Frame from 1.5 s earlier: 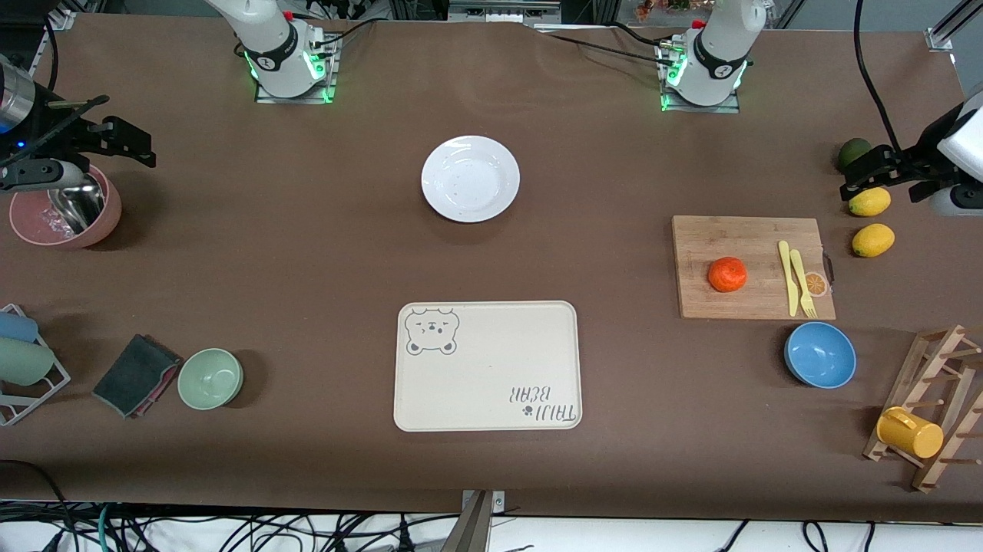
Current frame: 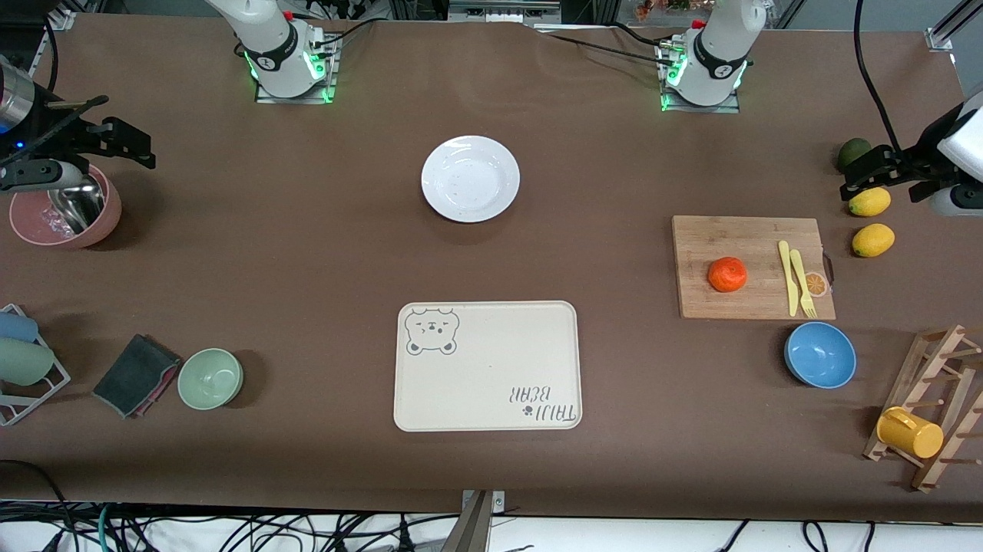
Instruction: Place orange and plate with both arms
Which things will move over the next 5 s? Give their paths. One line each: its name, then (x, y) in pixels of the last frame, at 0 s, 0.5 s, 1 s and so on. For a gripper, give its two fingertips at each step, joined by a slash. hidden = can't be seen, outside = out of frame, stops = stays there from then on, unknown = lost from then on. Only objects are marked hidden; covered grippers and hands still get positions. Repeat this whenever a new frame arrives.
robot's left gripper: (844, 194)/(908, 196) (844, 194)/(908, 196) (844, 195)/(907, 196) (844, 195)/(907, 196) (842, 197)/(905, 199) (795, 223)/(851, 227) (718, 275)/(762, 280) (706, 273)/(747, 278) (711, 273)/(751, 278) (715, 276)/(754, 282) (709, 275)/(745, 281)

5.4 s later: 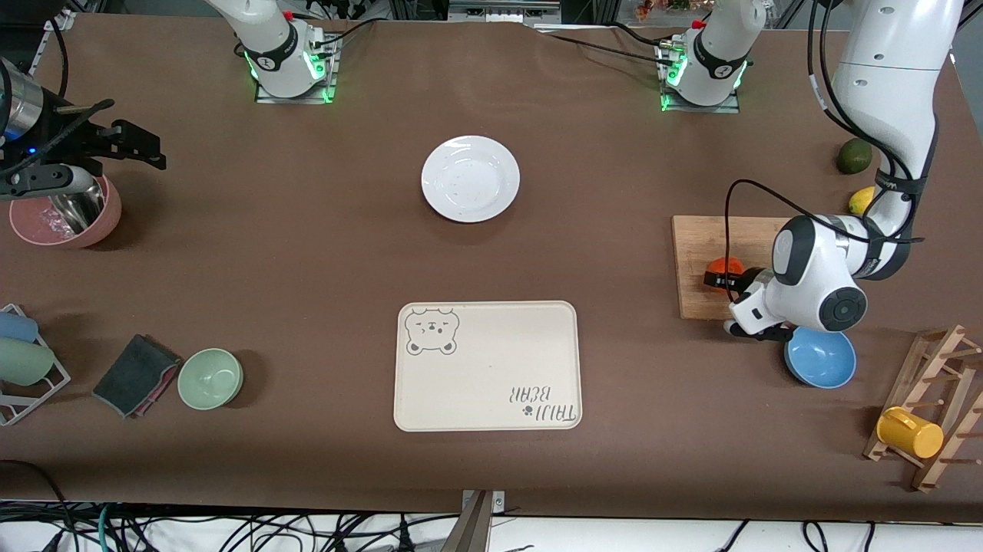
orange: (725, 273) (640, 253) (551, 217) (490, 174) (471, 164) stops
robot's left gripper: (708, 276)/(738, 280) (631, 262)/(661, 262) (538, 230)/(568, 224) (474, 181)/(503, 172) (455, 169)/(481, 157) (454, 183)/(485, 167) (472, 200)/(507, 183) (585, 252)/(627, 242) (706, 292)/(750, 287) (781, 290)/(828, 283) (794, 269)/(845, 263)
robot's right gripper: (103, 170)/(161, 164) (105, 170)/(162, 164) (105, 170)/(162, 164) (105, 170)/(162, 163) (105, 170)/(162, 163) (105, 169)/(162, 163) (105, 169)/(163, 163) (106, 168)/(163, 162) (113, 164)/(169, 156) (231, 161)/(277, 144) (343, 192)/(376, 178)

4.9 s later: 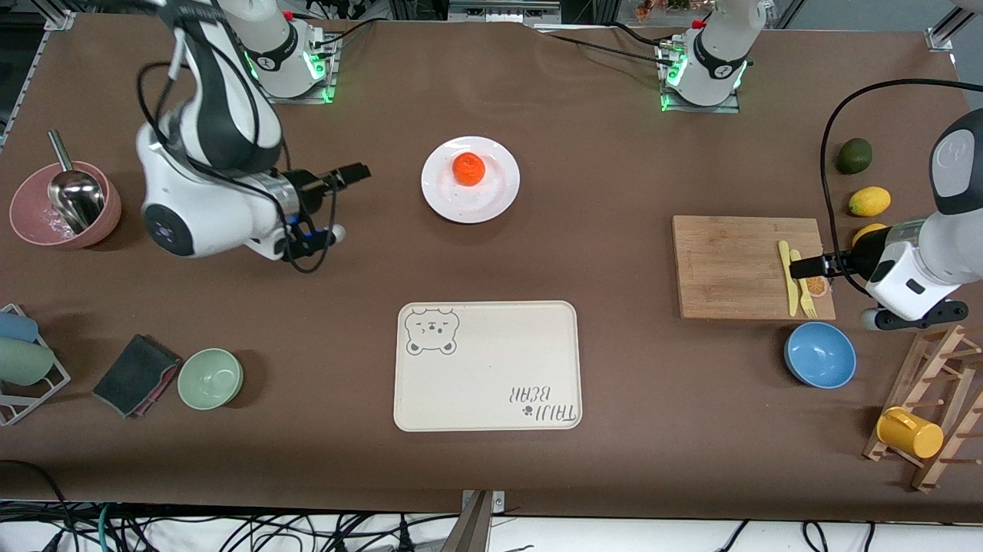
orange: (468, 169) (468, 169) (468, 169) (468, 169) (471, 169) (474, 170) (479, 192) (485, 252) (493, 310) (506, 347) (515, 357)
white plate: (470, 178) (470, 178) (470, 178) (470, 178) (472, 179) (475, 180) (475, 202) (473, 262) (473, 319) (485, 354) (494, 362)
robot's left gripper: (793, 270)/(843, 264) (819, 230)/(875, 224) (818, 203)/(878, 201) (823, 199)/(884, 199) stops
robot's right gripper: (329, 186)/(364, 171) (384, 203)/(409, 189) (413, 200)/(436, 183) (423, 202)/(445, 185) (431, 196)/(442, 188) (438, 191)/(440, 190) (442, 198)/(443, 196) (425, 264)/(426, 264) (429, 317)/(430, 317) (444, 348)/(445, 348) (447, 354)/(449, 354)

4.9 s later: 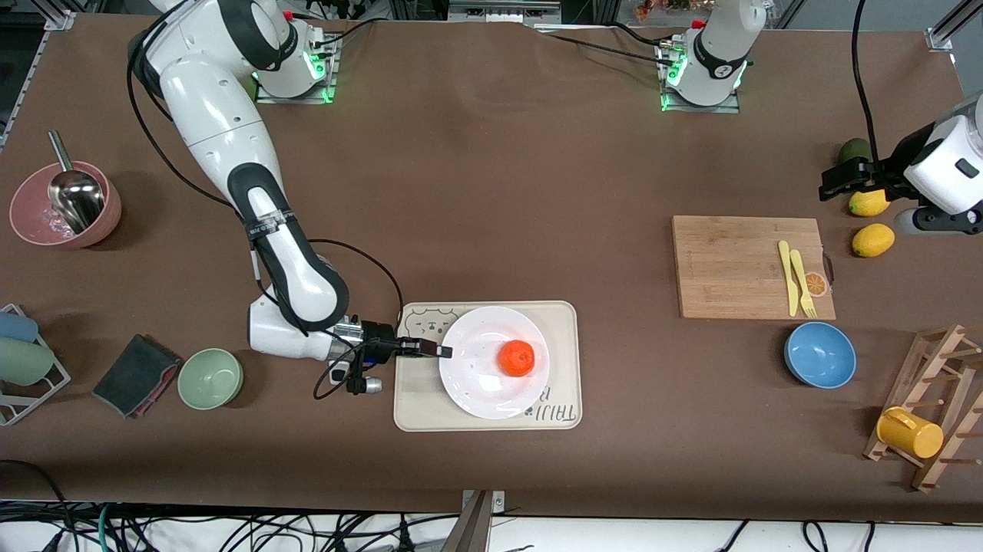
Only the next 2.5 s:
robot's right gripper: (448, 353)/(450, 353) (438, 354)/(451, 352) (384, 345)/(410, 331) (263, 308)/(301, 284) (115, 211)/(169, 190) (106, 183)/(161, 175)

